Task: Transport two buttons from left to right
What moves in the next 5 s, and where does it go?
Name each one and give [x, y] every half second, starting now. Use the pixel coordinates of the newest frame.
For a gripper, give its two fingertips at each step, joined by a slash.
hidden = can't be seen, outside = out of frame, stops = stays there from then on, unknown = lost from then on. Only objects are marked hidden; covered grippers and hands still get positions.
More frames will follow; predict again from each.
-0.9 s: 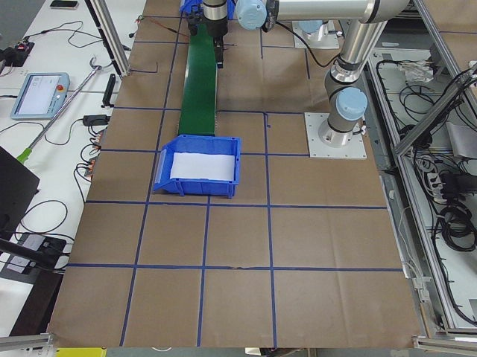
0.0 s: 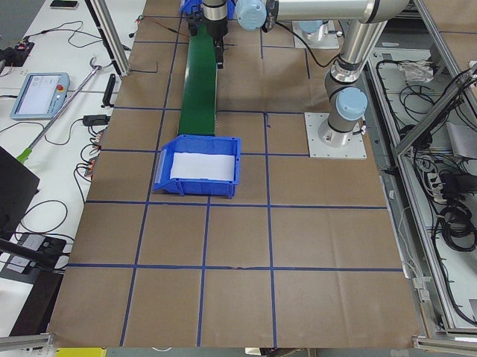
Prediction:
robot's right gripper: outside [208, 1]/outside outside outside outside outside outside stops

